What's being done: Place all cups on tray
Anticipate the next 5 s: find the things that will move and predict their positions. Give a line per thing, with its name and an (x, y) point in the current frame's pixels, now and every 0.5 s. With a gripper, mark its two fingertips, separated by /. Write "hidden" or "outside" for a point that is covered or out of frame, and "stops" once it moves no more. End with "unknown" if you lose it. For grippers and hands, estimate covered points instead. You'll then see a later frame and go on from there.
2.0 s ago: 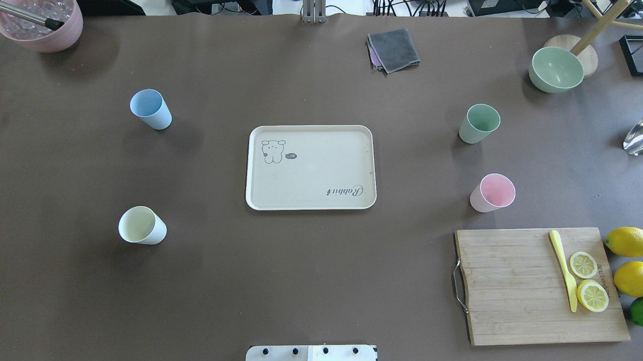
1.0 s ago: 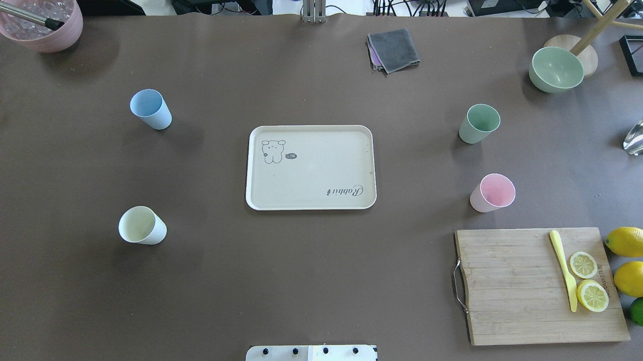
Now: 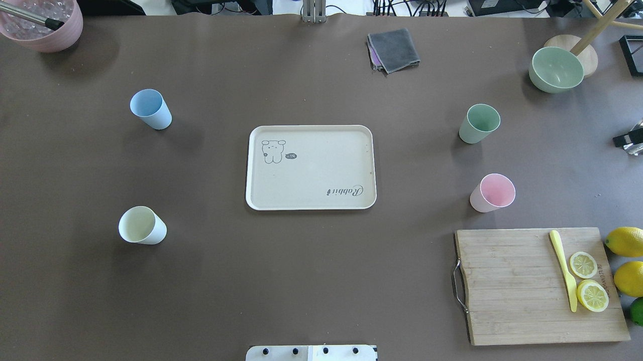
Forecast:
pink cup: (493, 193) (493, 193) (493, 193) (493, 193) (454, 181) (409, 172) (366, 182) (362, 182) stops
pale yellow cup: (142, 226) (142, 226) (142, 226) (142, 226) (142, 226) (142, 226) (142, 225) (149, 223) (167, 217) (218, 190) (250, 172)
robot's left gripper: outside outside outside/(15, 123) outside/(34, 123) (64, 163)/(106, 159) (87, 201)/(129, 199) (100, 216)/(136, 216) (124, 223)/(137, 223) (147, 218)/(148, 218) (204, 189)/(205, 189) (239, 168)/(240, 168)
robot's right gripper: (615, 142)/(642, 133) (542, 157)/(571, 152) (502, 184)/(529, 177) (499, 193)/(511, 189) (479, 179)/(480, 179) (417, 170)/(418, 170) (378, 180)/(380, 180) (373, 182)/(375, 181) (365, 178)/(376, 178) (377, 141)/(412, 141) (437, 105)/(473, 102)

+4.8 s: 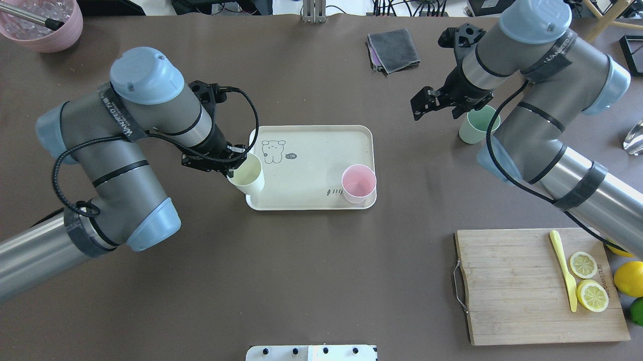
pale yellow cup: (246, 174) (257, 168) (268, 161) stops
green cup: (479, 123) (479, 123) (479, 123) (477, 123) (463, 122) (414, 128) (361, 140) (359, 141) stops
blue cup: hidden hidden hidden hidden (151, 108) (151, 108) (151, 108) (163, 103) (175, 99) (203, 104) (245, 118)
robot's left gripper: (228, 174)/(229, 174) (249, 164)/(250, 164) (251, 159)/(268, 156) (238, 151)/(274, 143) (178, 104)/(215, 99) (96, 84)/(134, 87) (85, 89)/(122, 91) (106, 106)/(139, 108) (139, 107)/(146, 108) (200, 100)/(201, 100) (250, 121)/(251, 121)
robot's right gripper: (414, 118)/(450, 116) (467, 92)/(502, 88) (484, 104)/(517, 99) (480, 123)/(506, 118) (473, 121)/(476, 120) (421, 119)/(422, 118) (373, 141)/(374, 141) (358, 137)/(378, 136) (364, 114)/(400, 114) (389, 106)/(424, 108) (406, 107)/(441, 108)

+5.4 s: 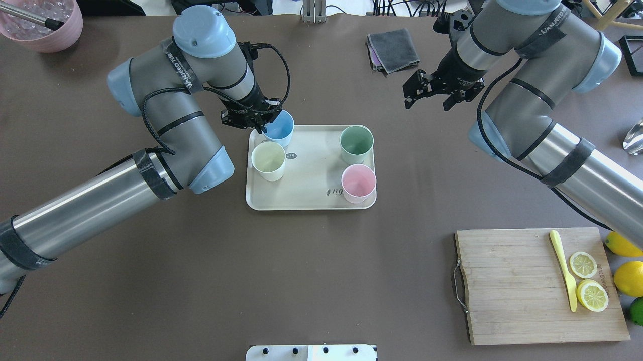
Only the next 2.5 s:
robot's left gripper: (261, 130)/(262, 130) (239, 117)/(270, 110) (152, 98)/(192, 99) (2, 84)/(44, 97) outside outside
robot's right gripper: (407, 107)/(442, 108) (409, 103)/(445, 105) (459, 88)/(495, 87) (552, 75)/(588, 65) (605, 88)/(642, 78) (620, 103)/outside

